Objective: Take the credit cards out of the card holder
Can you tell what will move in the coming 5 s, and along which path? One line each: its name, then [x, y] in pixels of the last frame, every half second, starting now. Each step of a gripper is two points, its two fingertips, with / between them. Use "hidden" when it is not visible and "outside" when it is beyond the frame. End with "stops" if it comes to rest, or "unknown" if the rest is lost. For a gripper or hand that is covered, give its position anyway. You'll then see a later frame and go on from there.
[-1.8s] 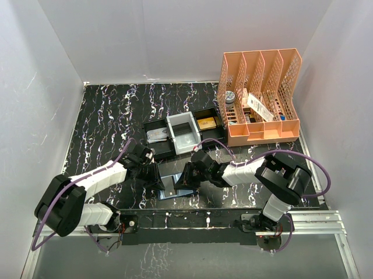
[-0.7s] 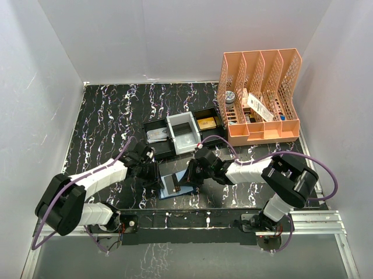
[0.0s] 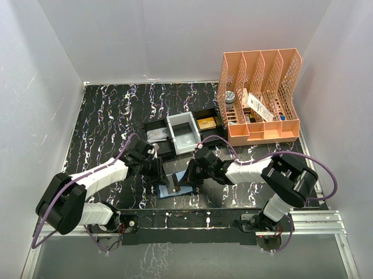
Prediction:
black credit card: [173, 183] [173, 183] [173, 183] [177, 182] [178, 182] [178, 182] [178, 181] [180, 179] [187, 166] [194, 149] [191, 133]
left gripper: [166, 185]/[170, 183] [165, 187]/[169, 185] [165, 188]/[168, 187] [165, 186]/[169, 184] [168, 182]/[173, 179] [171, 187]/[174, 185] [171, 188]/[174, 186] [169, 188]/[172, 187] [165, 185]/[170, 183] [155, 165]/[158, 154] [140, 151]/[133, 126]
right gripper: [180, 185]/[178, 183] [179, 185]/[177, 183] [178, 185]/[177, 183] [182, 184]/[181, 181] [184, 184]/[182, 181] [183, 182]/[182, 180] [181, 181]/[180, 178] [184, 177]/[183, 174] [188, 167]/[187, 165] [196, 153]/[195, 151] [194, 140]/[193, 137]

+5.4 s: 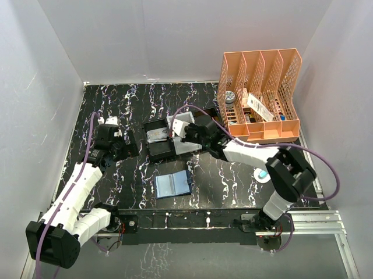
right gripper: [184, 136]/[184, 134] [180, 133]/[180, 131] [180, 134]/[180, 132] [178, 136]/[179, 130] [176, 138]/[178, 125] [179, 131]/[178, 117] [184, 124]/[178, 111] [181, 143]/[175, 132] [164, 188]/[160, 174] [160, 187]/[157, 176] [157, 187]/[153, 177]

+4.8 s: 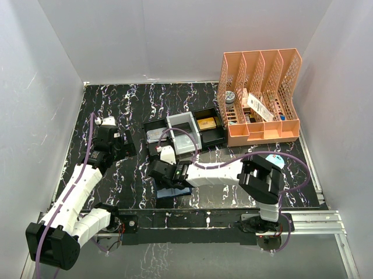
blue card holder: [173, 185] [173, 186] [173, 186] [173, 187] [172, 188] [171, 190] [172, 189] [180, 186] [183, 184] stops
left gripper: [136, 155]/[129, 130] [136, 155]/[129, 130] [137, 155]/[129, 130] [137, 155]/[130, 130] [138, 155]/[131, 131] [139, 155]/[132, 131] [139, 155]/[132, 131] [139, 156]/[133, 131] [148, 168]/[156, 157] [156, 178]/[170, 173] [157, 180]/[169, 176]
right gripper: [159, 187]/[154, 177] [157, 187]/[152, 178] [160, 186]/[156, 179] [162, 186]/[158, 181] [165, 186]/[160, 183] [164, 186]/[159, 184] [167, 185]/[161, 184] [175, 182]/[170, 180] [179, 179]/[174, 178] [180, 179]/[175, 178] [177, 178]/[172, 176]

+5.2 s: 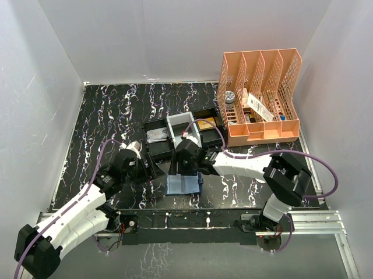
left gripper: [155, 178]/[165, 173] [153, 177]/[162, 172] [153, 177]/[163, 172] [154, 178]/[164, 173] [154, 178]/[164, 173] [157, 182]/[167, 178] [162, 188]/[172, 184] [164, 189]/[174, 186] [167, 188]/[178, 185] [172, 185]/[182, 182] [175, 184]/[184, 180]
right gripper: [174, 176]/[169, 174] [172, 181]/[167, 179] [171, 181]/[165, 179] [171, 181]/[166, 179] [170, 182]/[165, 180] [171, 180]/[166, 179] [173, 178]/[167, 176] [174, 178]/[168, 176] [180, 174]/[172, 172] [188, 171]/[178, 169] [191, 174]/[182, 170]

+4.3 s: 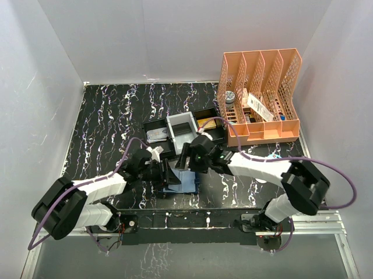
dark grey credit card: hidden hidden hidden [189, 181] [188, 181] [188, 181] [188, 180] [186, 179] [185, 178] [183, 177] [181, 176]
left gripper: [170, 185]/[181, 183] [173, 184]/[183, 181] [177, 184]/[185, 179] [180, 183]/[188, 178] [180, 186]/[189, 181] [181, 187]/[190, 182] [184, 187]/[189, 184] [184, 186]/[186, 183] [182, 185]/[184, 183] stops
right gripper: [186, 170]/[176, 168] [190, 173]/[180, 170] [193, 175]/[184, 171] [196, 177]/[188, 173] [196, 178]/[188, 175] stops

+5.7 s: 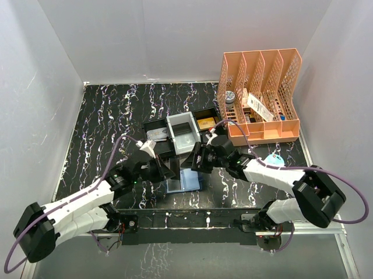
dark grey credit card: [174, 168] [174, 166] [181, 166] [181, 166] [181, 165] [181, 164] [181, 164] [181, 164] [182, 163] [185, 157] [194, 138]
left gripper: [174, 176]/[175, 174] [173, 173]/[174, 171] [178, 173]/[180, 171] [178, 173]/[180, 171] [178, 172]/[180, 170] [178, 171]/[180, 169] [178, 171]/[180, 169] [179, 171]/[180, 169] [179, 170]/[180, 169] [173, 167]/[174, 160] [157, 158]/[156, 136]
right gripper: [193, 170]/[181, 166] [197, 169]/[186, 162] [190, 167]/[183, 161] [185, 166]/[182, 162] [184, 166]/[182, 163] [183, 166]/[182, 163] [183, 166]/[182, 163] [183, 165]/[182, 163] [183, 165]/[182, 163] [186, 159]/[185, 157] [194, 143]/[193, 140]

